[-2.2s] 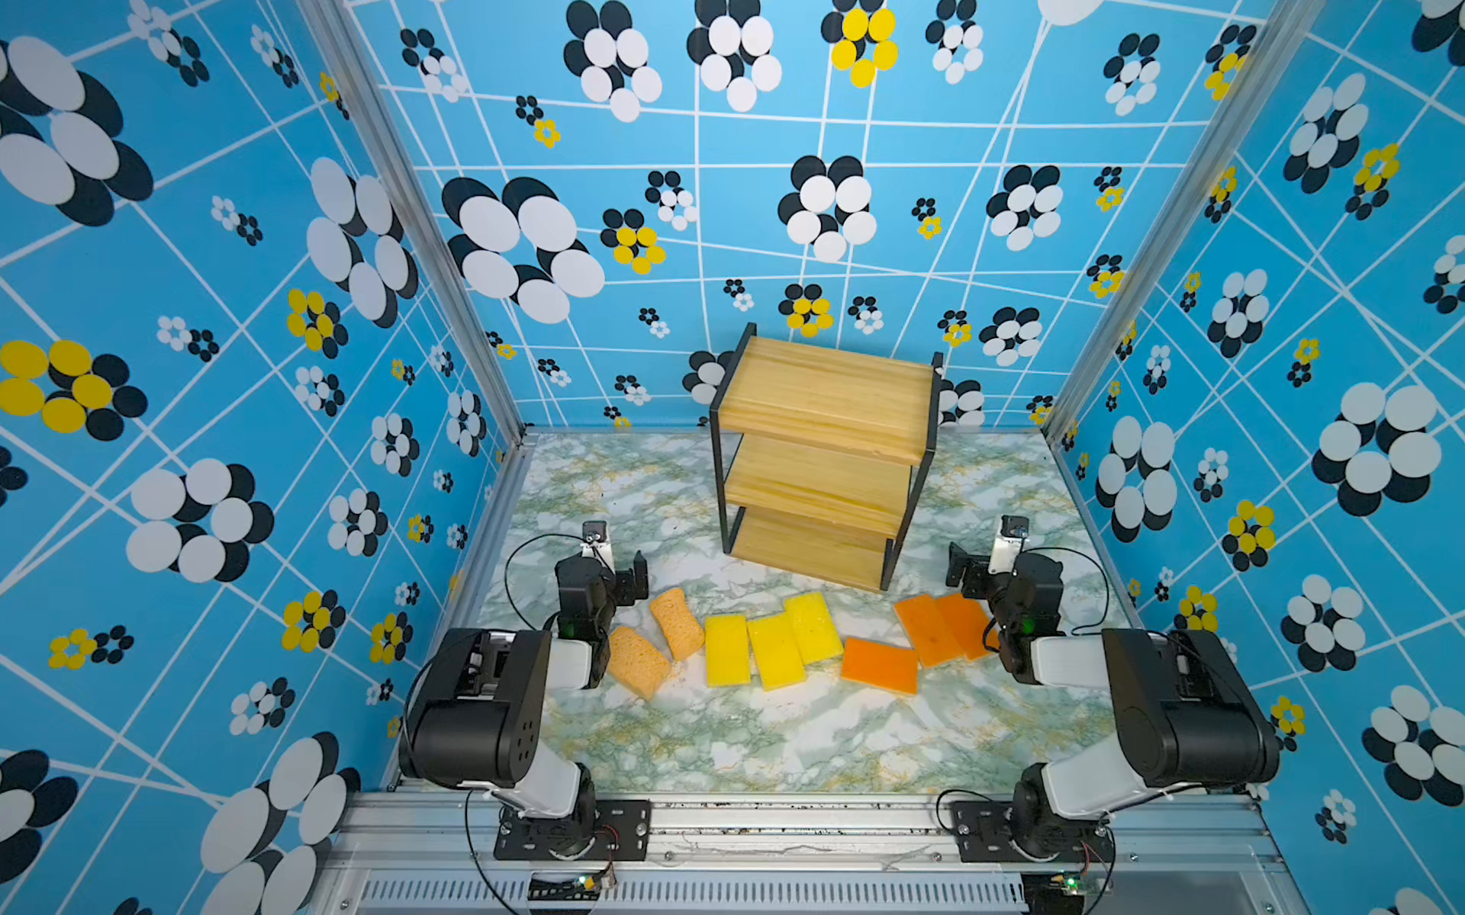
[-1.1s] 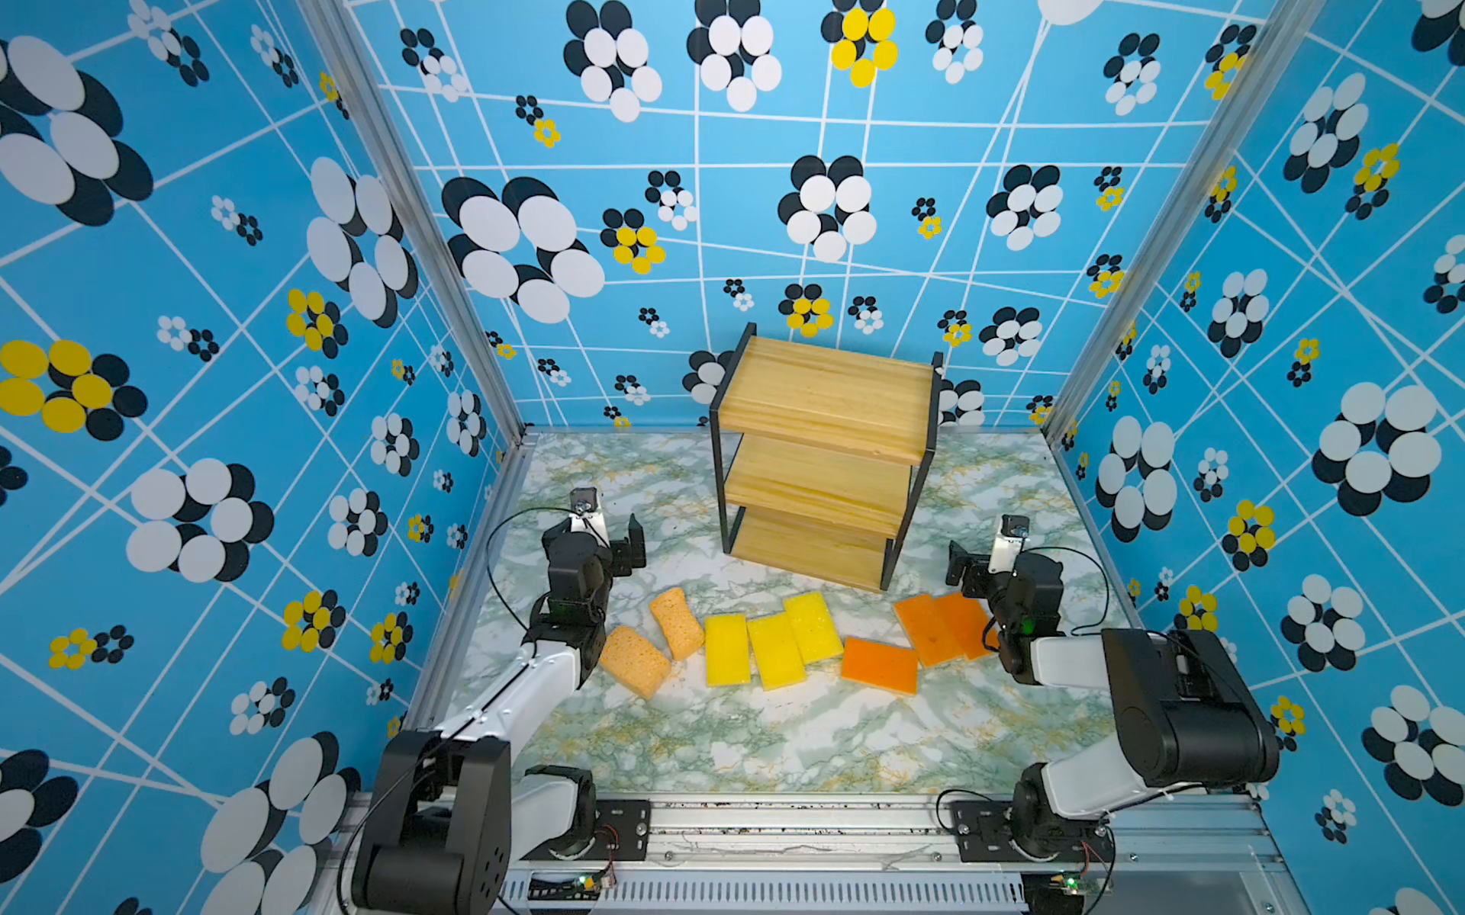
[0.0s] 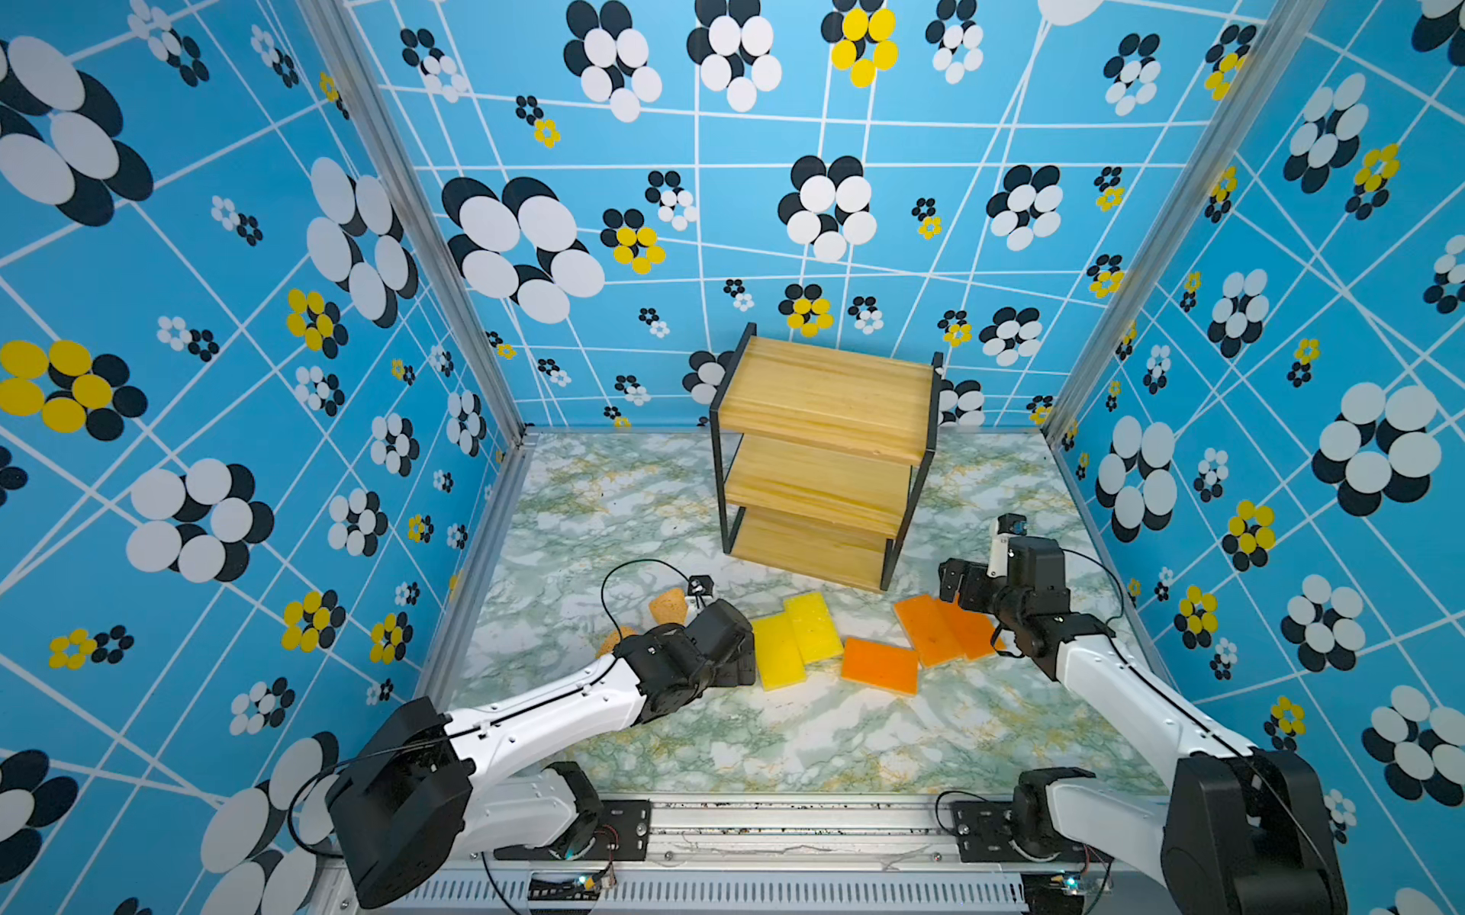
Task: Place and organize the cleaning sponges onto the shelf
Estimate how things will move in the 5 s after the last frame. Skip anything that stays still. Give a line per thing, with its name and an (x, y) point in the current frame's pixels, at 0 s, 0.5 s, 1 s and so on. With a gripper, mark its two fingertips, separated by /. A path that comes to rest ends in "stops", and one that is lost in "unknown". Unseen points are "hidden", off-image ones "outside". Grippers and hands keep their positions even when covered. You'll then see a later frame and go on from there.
yellow sponge: hidden (726, 650) hidden hidden hidden (746, 611) (792, 591) (832, 578) (849, 582) (847, 578) (846, 569)
robot's left gripper: (688, 652)/(747, 652) (694, 683)/(754, 683) (695, 673)/(752, 668) (702, 671)/(748, 671) (706, 670)/(740, 675) (707, 638)/(743, 646) (768, 609)/(802, 622) (814, 594)/(847, 606) (824, 604)/(855, 614) (825, 603)/(856, 612) (828, 593)/(858, 600)
robot's right gripper: (941, 567)/(995, 577) (936, 563)/(988, 575) (927, 568)/(979, 581) (930, 567)/(983, 581) (931, 567)/(984, 582) (933, 567)/(986, 582) (938, 566)/(992, 581) (929, 572)/(981, 587) (920, 585)/(967, 601) stops

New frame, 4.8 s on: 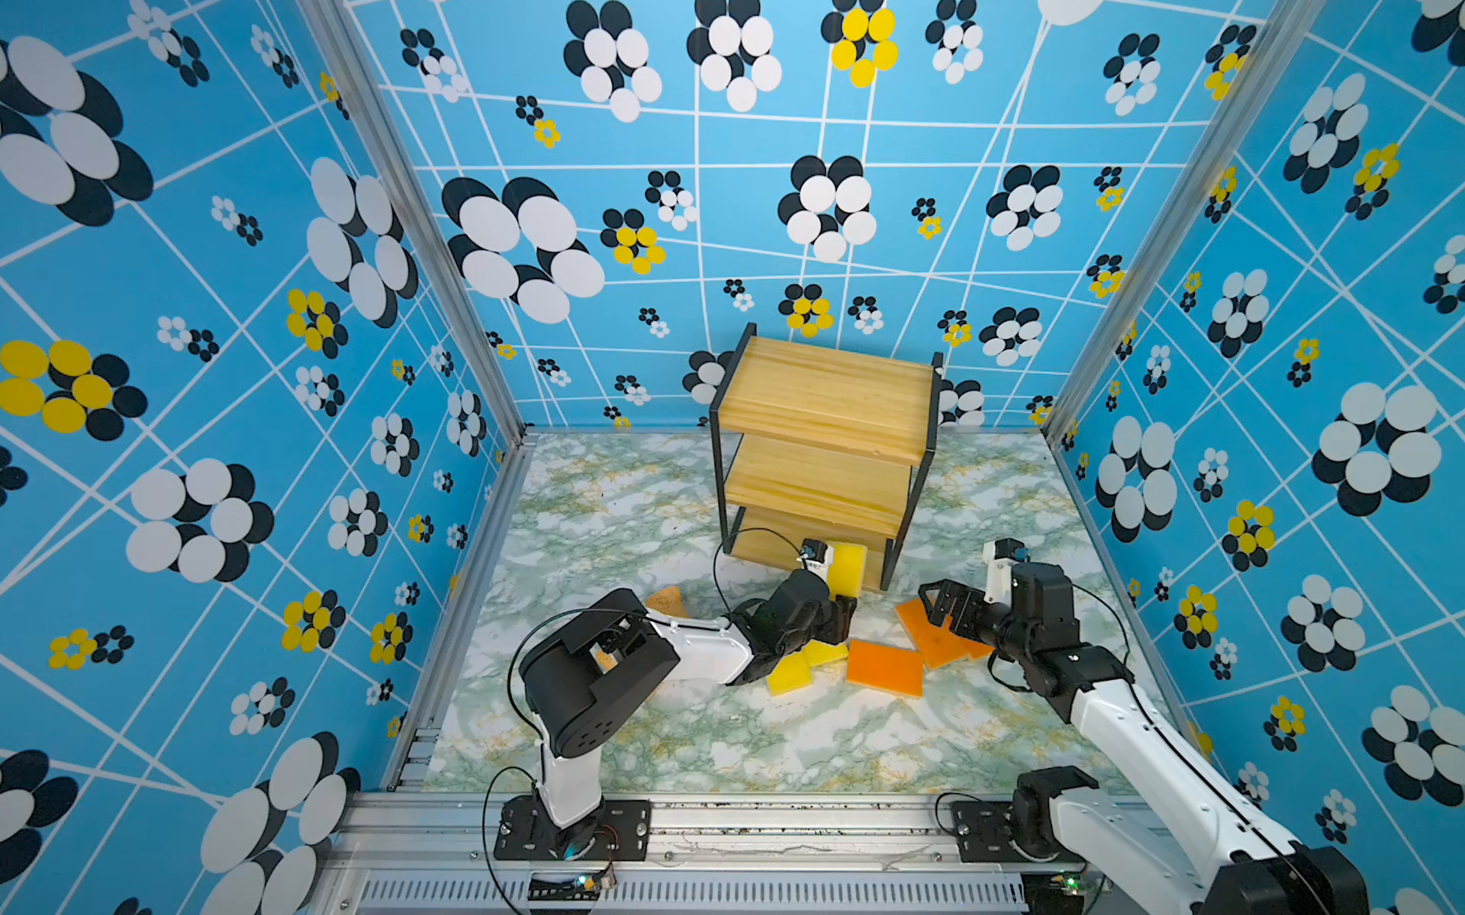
robot's left gripper: (825, 596)/(855, 603) (829, 589)/(860, 596) (833, 586)/(865, 595) (826, 581)/(858, 592) (826, 567)/(860, 578) stops

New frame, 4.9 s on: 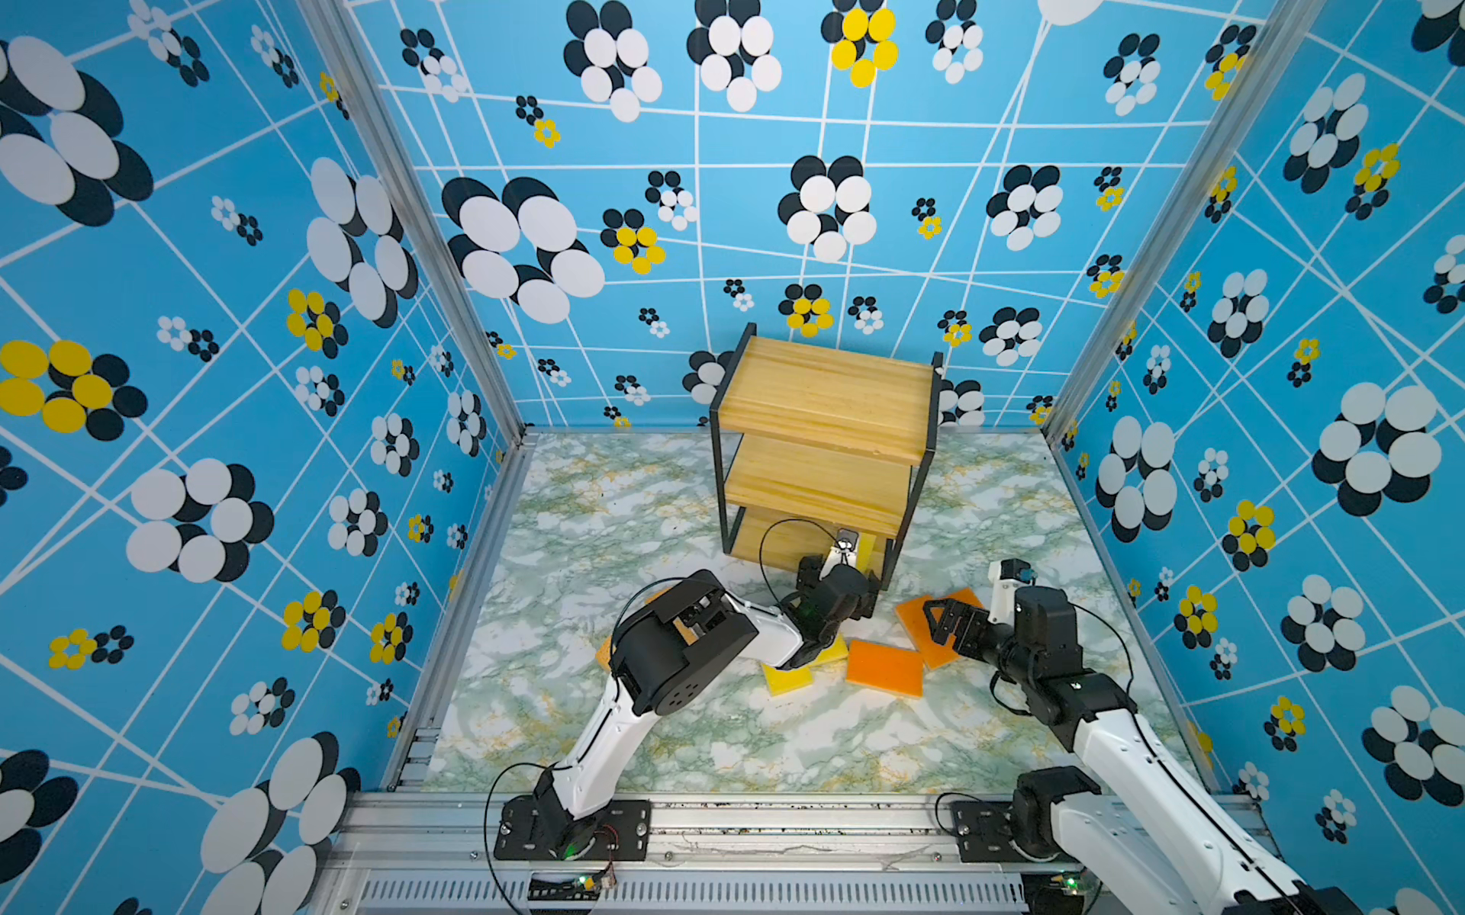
robot's left gripper: (824, 557)/(871, 573) (820, 557)/(870, 574) (814, 561)/(864, 578) (815, 562)/(865, 581) (804, 567)/(855, 588) (781, 560)/(834, 582) (732, 617)/(787, 635) (729, 660)/(785, 682) (730, 672)/(786, 694) (698, 667)/(755, 680) (684, 671)/(742, 682)
robot's right gripper: (926, 606)/(973, 622) (926, 609)/(973, 625) (926, 610)/(973, 626) (926, 610)/(973, 626) (926, 609)/(973, 625) (921, 611)/(967, 626) (888, 615)/(931, 623) (859, 614)/(902, 615) (823, 641)/(873, 624) (795, 652)/(847, 624) (777, 654)/(826, 622)

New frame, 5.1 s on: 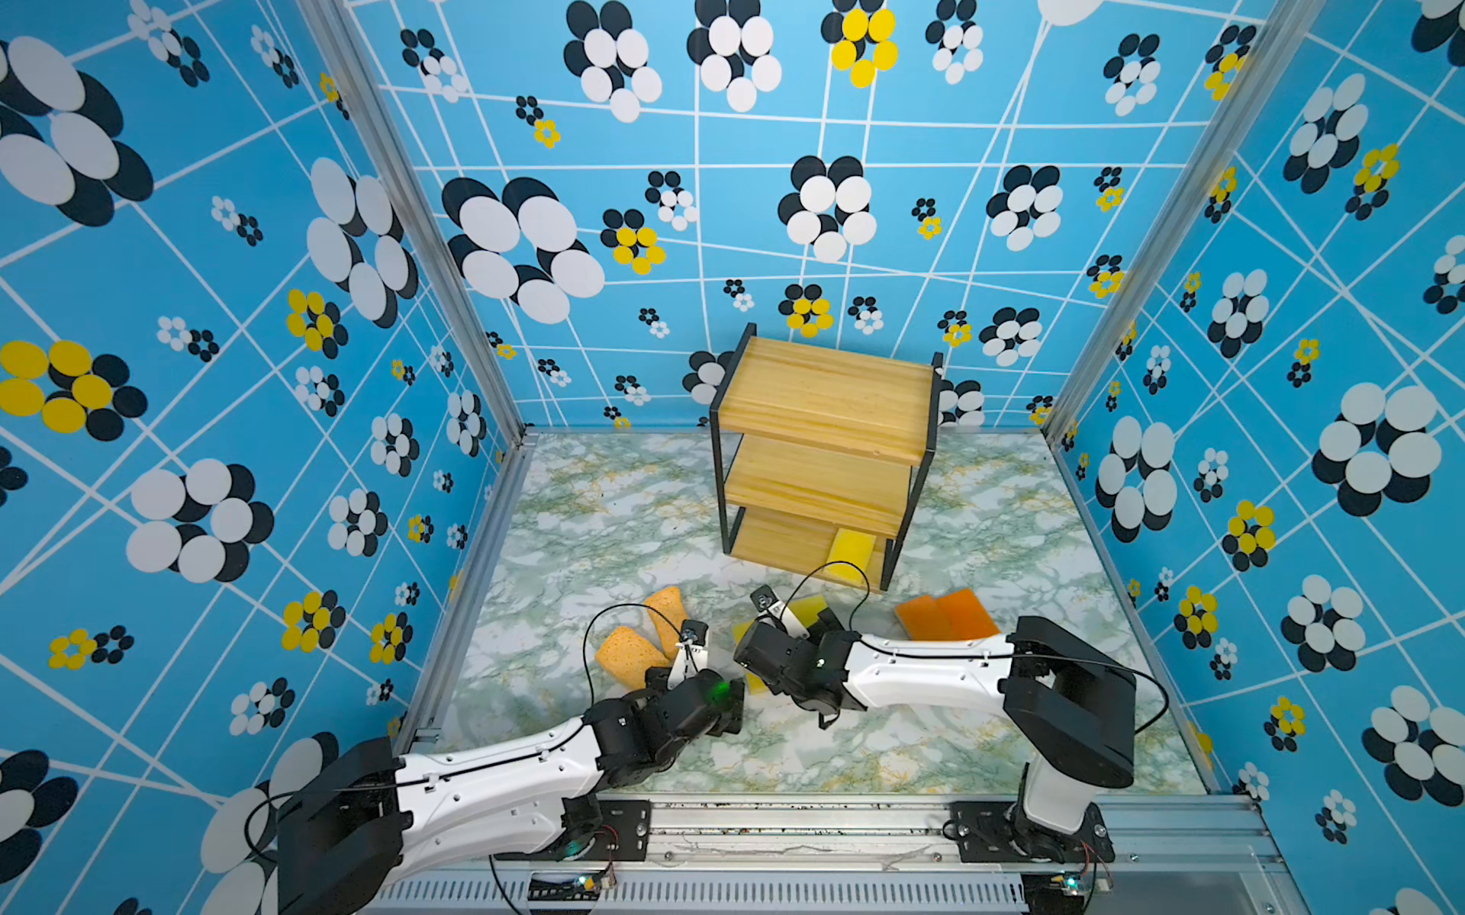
robot's left gripper: (682, 672)/(740, 683) (676, 678)/(734, 690) (715, 663)/(773, 676) (731, 656)/(790, 669) (753, 650)/(815, 655) (733, 683)/(794, 685) (731, 686)/(790, 685) (731, 687)/(790, 686) (719, 692)/(771, 687) (724, 692)/(763, 688) (723, 680)/(757, 681)
robot's right gripper: (773, 652)/(821, 620) (775, 653)/(826, 623) (816, 629)/(871, 609) (832, 618)/(888, 603) (858, 603)/(916, 593) (874, 628)/(930, 625) stops

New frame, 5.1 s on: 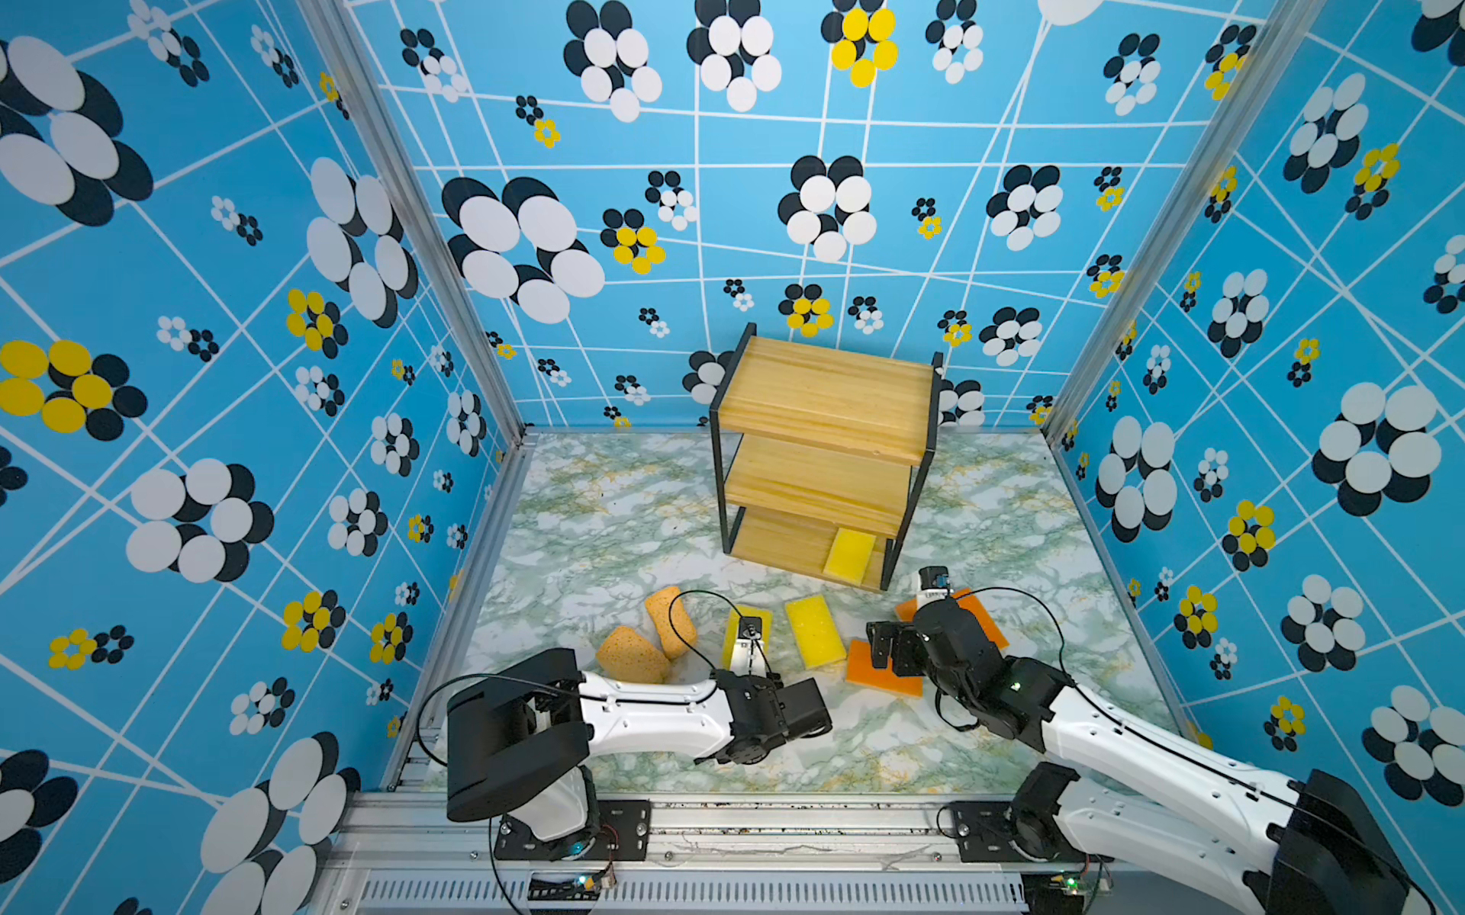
yellow sponge: (748, 638) (774, 602) (798, 568) (809, 551) stops
robot's left gripper: (725, 676)/(759, 678) (747, 638)/(781, 644) (772, 599)/(804, 606) (785, 581)/(816, 588) (787, 572)/(818, 577) (787, 565)/(817, 569) (788, 562)/(818, 565) (790, 564)/(819, 568) (791, 562)/(824, 567) (781, 560)/(831, 567) (776, 572)/(829, 580)

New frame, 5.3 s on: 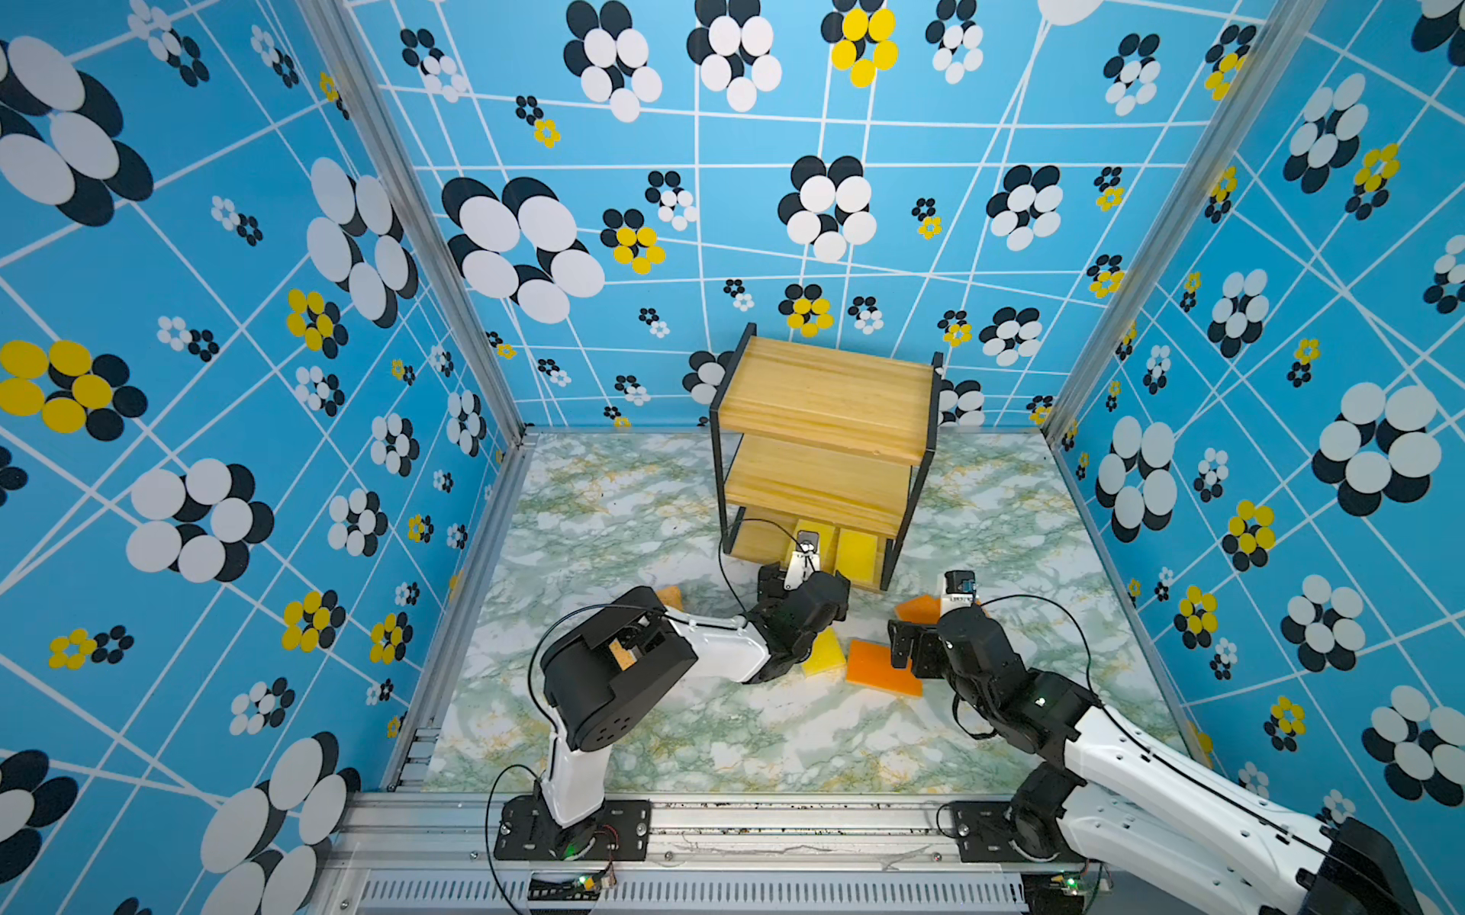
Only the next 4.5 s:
robot's left gripper: (781, 565)/(836, 574) (774, 611)/(831, 625) (781, 635)/(837, 649) (749, 645)/(807, 650) (722, 654)/(780, 653) (718, 655)/(776, 654) (714, 662)/(771, 662) (758, 650)/(814, 669) (768, 651)/(822, 673) (779, 657)/(813, 670)
robot's right gripper: (891, 624)/(948, 626) (891, 629)/(949, 630) (891, 630)/(949, 631) (860, 638)/(918, 629) (845, 637)/(903, 626) (838, 645)/(894, 630) (805, 647)/(859, 627) (860, 625)/(918, 617) stops

